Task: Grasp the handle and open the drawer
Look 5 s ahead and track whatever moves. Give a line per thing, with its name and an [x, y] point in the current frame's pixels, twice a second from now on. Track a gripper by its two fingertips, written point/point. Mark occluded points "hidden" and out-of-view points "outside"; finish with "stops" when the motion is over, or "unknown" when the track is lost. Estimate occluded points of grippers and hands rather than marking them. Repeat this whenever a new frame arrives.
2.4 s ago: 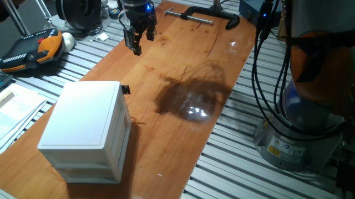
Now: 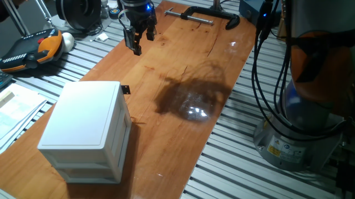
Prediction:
gripper: [137, 54]/[151, 40] [139, 53]/[150, 42] [142, 52]/[146, 48] [142, 52]/[142, 52] [140, 54]/[140, 54] [139, 54]/[139, 54] [139, 53]/[139, 52] [138, 54]/[138, 54] stops

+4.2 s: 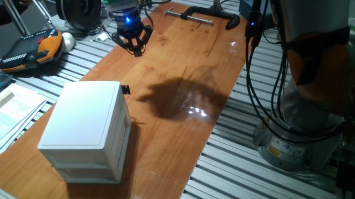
gripper: [138, 55]/[138, 55] [137, 55]/[137, 55] [137, 55]/[137, 55] [137, 55]/[137, 55] [137, 55]/[137, 55] [132, 56]/[132, 56] [122, 56]/[122, 56] [120, 59]/[121, 59] [115, 61]/[115, 61] [110, 62]/[110, 62] [108, 65]/[108, 65]

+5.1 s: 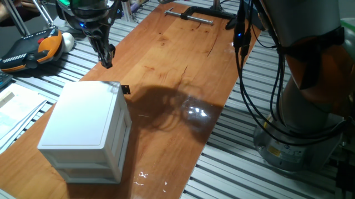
gripper: [108, 65]/[108, 65] [106, 68]/[106, 68] [103, 70]/[103, 71] [101, 73]/[102, 73] [100, 75]/[100, 75] [99, 76]/[99, 76] stops

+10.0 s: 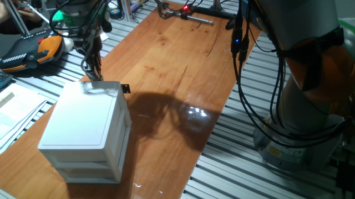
translucent drawer with black handle: [87, 121] [87, 120] [88, 119] [88, 118] [88, 116] [89, 115] [90, 112] [90, 110] [91, 108] [92, 106] [93, 104]
gripper: [99, 81]/[99, 82] [99, 80]/[99, 81] [99, 80]/[99, 81] [100, 79]/[100, 80] [100, 78]/[100, 79] [100, 76]/[100, 77] [101, 74]/[101, 75] [102, 73]/[102, 73] [103, 71]/[102, 72] [103, 69]/[103, 70] [104, 68]/[104, 68]

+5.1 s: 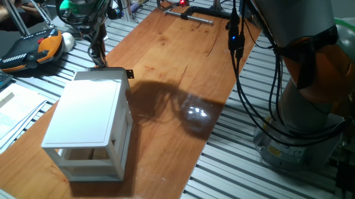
translucent drawer with black handle: [93, 103] [93, 103] [94, 102] [94, 101] [94, 101] [94, 101] [95, 101] [96, 101] [96, 100] [97, 98] [97, 96]
gripper: [104, 68]/[104, 68] [104, 67]/[104, 68] [105, 66]/[105, 67] [105, 65]/[105, 66] [106, 66]/[106, 66] [106, 66]/[106, 66] [106, 66]/[106, 66] [106, 66]/[106, 66] [106, 65]/[106, 66] [107, 63]/[106, 64] [108, 61]/[108, 61]

